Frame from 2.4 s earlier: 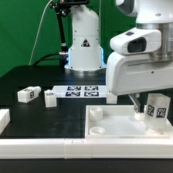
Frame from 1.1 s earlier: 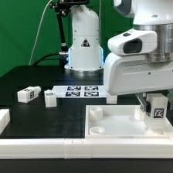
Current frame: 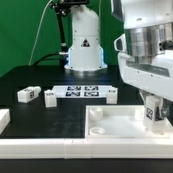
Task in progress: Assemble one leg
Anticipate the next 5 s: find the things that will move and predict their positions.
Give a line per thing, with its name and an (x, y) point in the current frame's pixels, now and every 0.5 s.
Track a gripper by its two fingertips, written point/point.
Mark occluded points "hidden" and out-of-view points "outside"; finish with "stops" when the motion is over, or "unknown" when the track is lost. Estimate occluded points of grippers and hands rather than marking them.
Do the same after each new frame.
gripper: (152, 110)/(161, 114) (150, 108)/(169, 117) (145, 110)/outside (138, 112)/(171, 110) (138, 113)/(167, 109) (145, 112)/(160, 110) (145, 111)/(160, 111) (149, 109)/(161, 114) (151, 109)/(161, 115) (144, 107)/(171, 115) (141, 109)/outside

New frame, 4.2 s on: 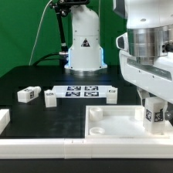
gripper: (149, 107)/(165, 116) (143, 107)/outside (138, 111)/(171, 110) (138, 112)/(167, 109) (145, 111)/(160, 110) (149, 109)/(163, 111) (151, 108)/(161, 113) (149, 107)/(163, 115) (140, 108)/(171, 114) (137, 111)/(171, 111) (135, 114)/(166, 109)

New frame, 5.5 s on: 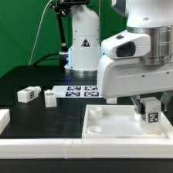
white table leg with tags: (151, 116) (151, 117) (153, 117) (154, 118) stops
gripper: (144, 113)/(158, 110) (144, 112)/(159, 113) (148, 111)/(160, 115) (149, 111)/(158, 116) (142, 110)/(167, 118) (142, 112)/outside (139, 116)/(170, 112) (143, 116)/(165, 112) (147, 115)/(161, 113) (148, 113)/(163, 115) (150, 112)/(161, 116)

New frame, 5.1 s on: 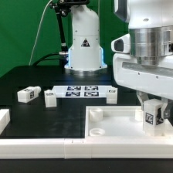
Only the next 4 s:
white table leg with tags: (154, 118) (155, 118) (155, 118) (155, 118) (155, 118) (154, 118) (153, 118) (145, 118) (139, 117)
white square tabletop: (128, 125) (128, 125) (128, 125) (128, 125) (128, 125) (127, 125) (126, 125) (120, 123) (114, 122)
gripper: (151, 112)/(161, 116) (154, 112)/(160, 117) (146, 110)/(167, 119) (139, 112)/(171, 116) (137, 114)/(171, 112) (147, 114)/(162, 113) (145, 113)/(161, 114) (137, 111)/(151, 115) (126, 109)/(149, 117)

